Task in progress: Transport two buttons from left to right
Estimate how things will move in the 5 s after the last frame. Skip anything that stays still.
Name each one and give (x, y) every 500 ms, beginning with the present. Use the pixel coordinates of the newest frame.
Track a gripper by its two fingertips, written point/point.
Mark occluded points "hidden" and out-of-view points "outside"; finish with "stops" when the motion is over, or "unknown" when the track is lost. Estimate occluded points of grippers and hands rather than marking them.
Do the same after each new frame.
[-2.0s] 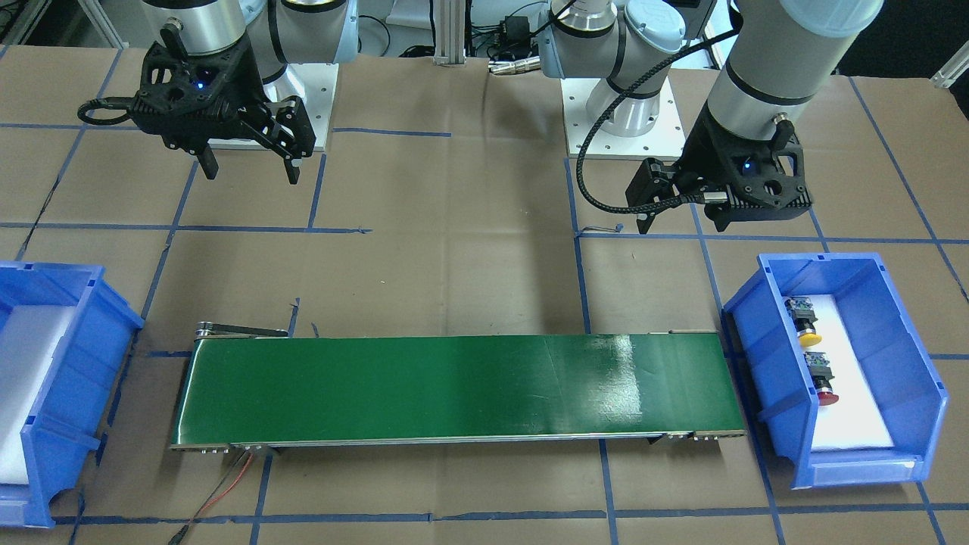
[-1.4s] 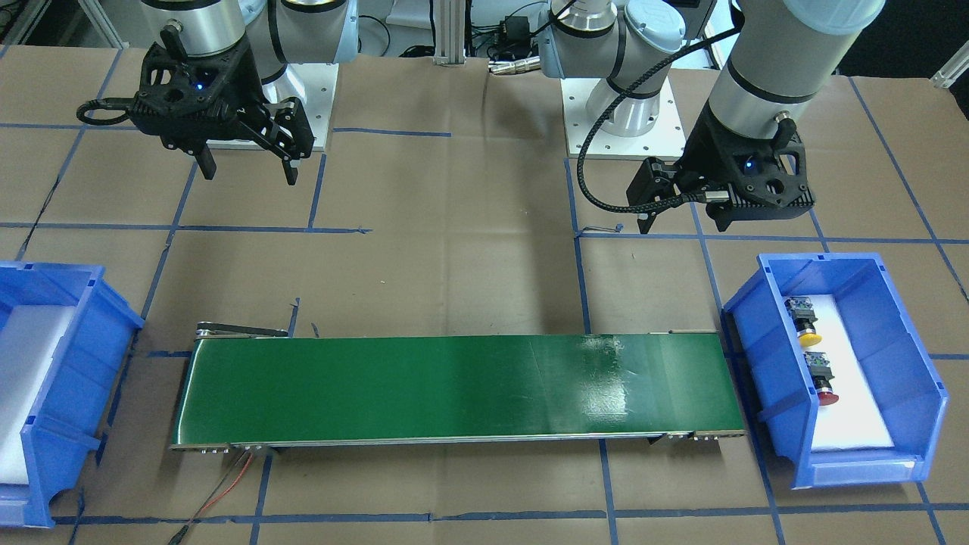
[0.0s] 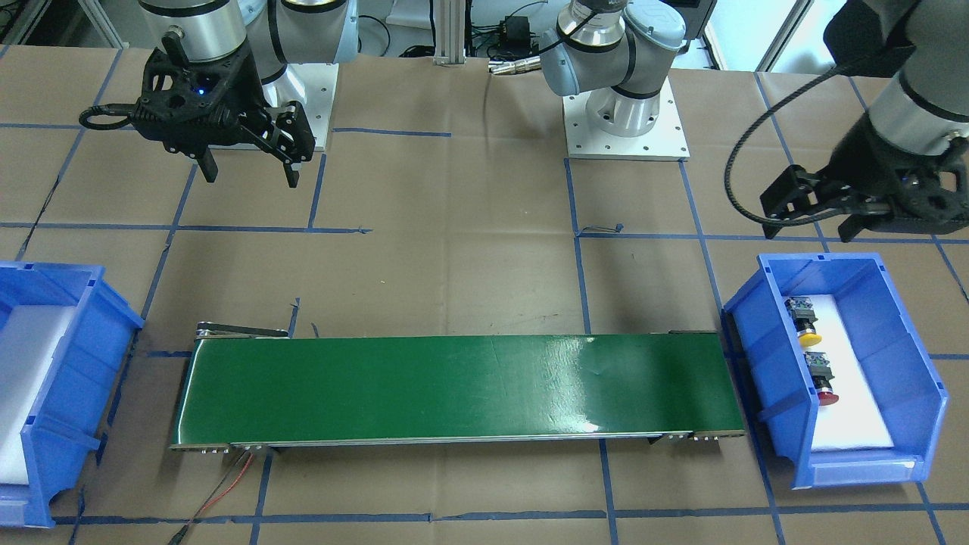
yellow push button: (804, 321) (804, 321) (804, 321) (804, 321) (804, 321) (804, 321) (806, 322) (808, 322) (853, 328) (898, 333) (887, 344)
robot's left gripper: (835, 237)/(766, 234) (908, 231)/(845, 228) (898, 249)/(838, 248) (868, 279)/(814, 280) (850, 300)/(799, 300) (822, 312)/(773, 312) (814, 316)/(768, 316) (809, 320)/(787, 321) (846, 325)/(823, 325) (909, 320)/(883, 320) (894, 351)/(865, 349)

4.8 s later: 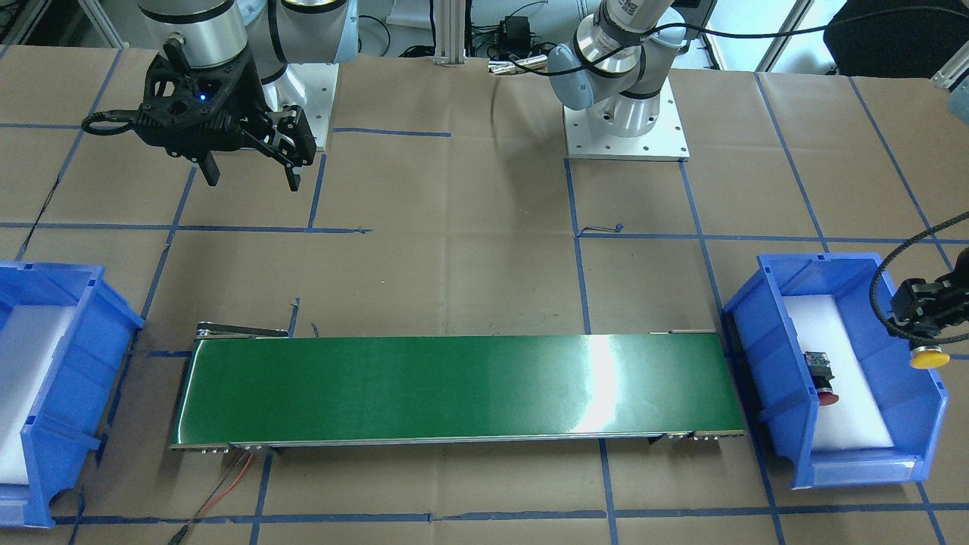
yellow push button: (922, 336) (846, 352) (770, 368) (694, 385) (680, 388) (671, 390) (655, 391) (639, 392) (623, 392) (608, 392) (593, 392)
robot's left gripper: (915, 333)/(887, 332) (842, 364)/(813, 363) (738, 375)/(710, 376) (696, 377)/(671, 380) (687, 381)/(663, 384) (712, 380)/(663, 387) (762, 371)/(699, 378) (803, 353)/(733, 357) (876, 351)/(807, 354) (936, 338)/(872, 339) (918, 352)/(858, 353)

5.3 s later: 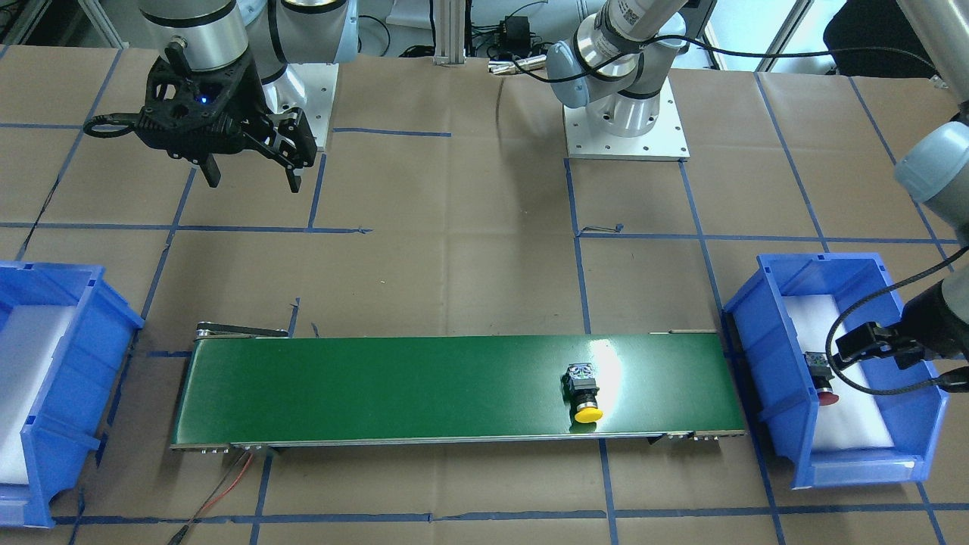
yellow push button: (583, 392) (568, 393) (553, 394) (538, 394) (522, 394) (506, 395) (491, 396) (475, 396) (459, 397) (444, 397) (429, 397)
red push button: (821, 377) (821, 377) (821, 377) (823, 376) (838, 374) (852, 371) (846, 359) (839, 347) (832, 335) (793, 342) (750, 352)
robot's left gripper: (893, 364)/(836, 364) (858, 372)/(805, 372) (847, 376)/(796, 377) (843, 380)/(798, 380) (835, 385)/(813, 386) (862, 379)/(838, 379) (900, 340)/(874, 340) (900, 327)/(873, 327) (853, 338)/(826, 338) (781, 346)/(754, 348) (744, 349)/(717, 351)

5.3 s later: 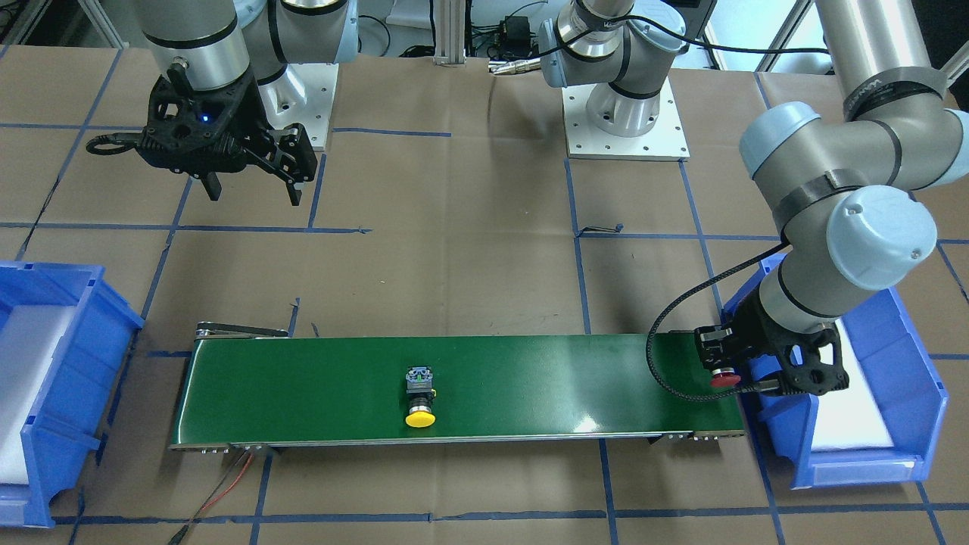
yellow push button: (419, 397) (405, 397) (390, 398) (375, 398) (361, 398) (346, 398) (331, 399) (316, 399) (276, 389) (201, 364) (127, 339)
red push button: (721, 359) (709, 364) (698, 370) (687, 375) (674, 376) (660, 377) (646, 377) (632, 377) (619, 377) (607, 378) (595, 378)
robot's left gripper: (731, 359)/(705, 361) (717, 373)/(693, 375) (714, 375)/(690, 377) (735, 375)/(682, 380) (750, 362)/(690, 368) (732, 307)/(668, 314) (717, 240)/(651, 247) (715, 231)/(650, 237) (716, 231)/(651, 237) (707, 229)/(641, 235) (706, 227)/(639, 232)
robot's right gripper: (295, 201)/(222, 196) (296, 263)/(223, 258) (293, 310)/(219, 305) (294, 333)/(220, 329) (306, 353)/(237, 349) (318, 372)/(251, 368) (329, 395)/(263, 391) (332, 401)/(268, 397) (330, 409)/(269, 405) (308, 396)/(278, 394) (241, 360)/(208, 356)

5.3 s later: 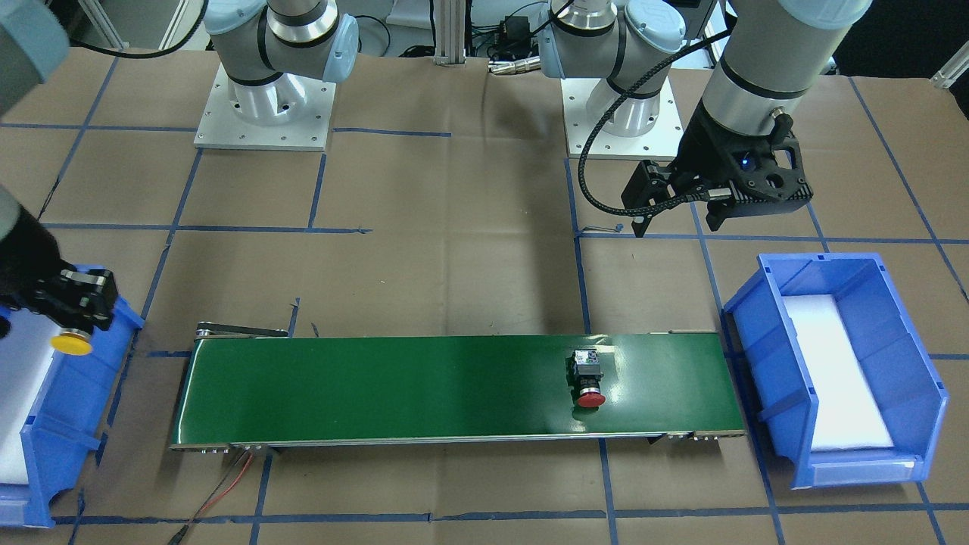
yellow push button: (77, 322) (47, 326) (17, 330) (11, 334) (32, 338) (41, 340) stops
red push button: (587, 378) (575, 378) (563, 378) (551, 379) (537, 380) (523, 380) (509, 380) (494, 380) (479, 380) (464, 380) (450, 381)
robot's right gripper: (106, 322)/(70, 319) outside outside (28, 348)/outside (51, 344)/(22, 342) (59, 342)/(32, 340) (71, 338)/(18, 335) (53, 340)/outside (6, 332)/outside (92, 315)/(13, 303) (219, 307)/(141, 299)

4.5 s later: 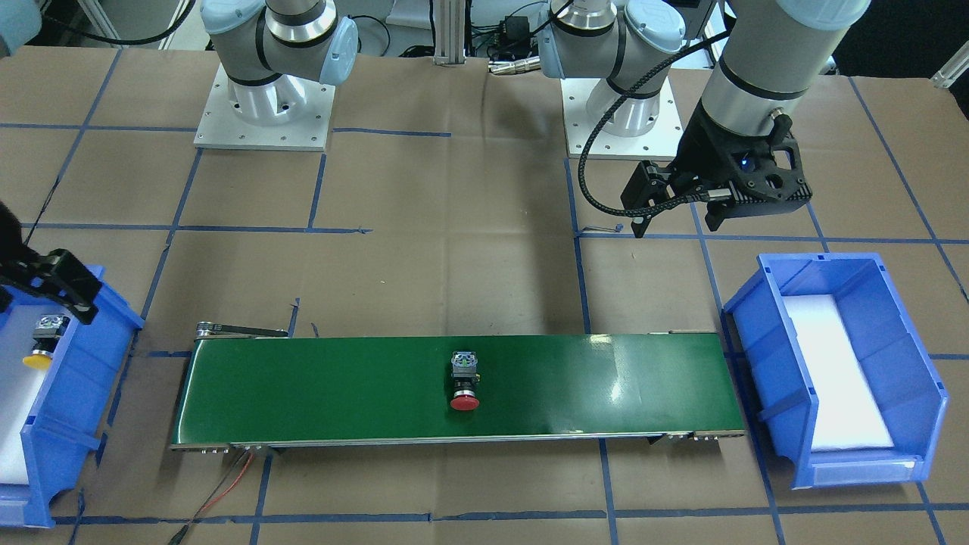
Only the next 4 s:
red push button: (465, 380) (450, 381) (434, 381) (418, 381) (402, 381) (387, 382) (371, 383) (354, 384) (337, 384)
robot's right gripper: (89, 315)/(9, 304) (218, 307)/(139, 299) (252, 317)/(175, 314) (273, 333)/(201, 332) (293, 355)/(226, 354) (302, 369)/(238, 367) (322, 370)/(259, 367) (337, 371)/(276, 368) (345, 375)/(285, 373)

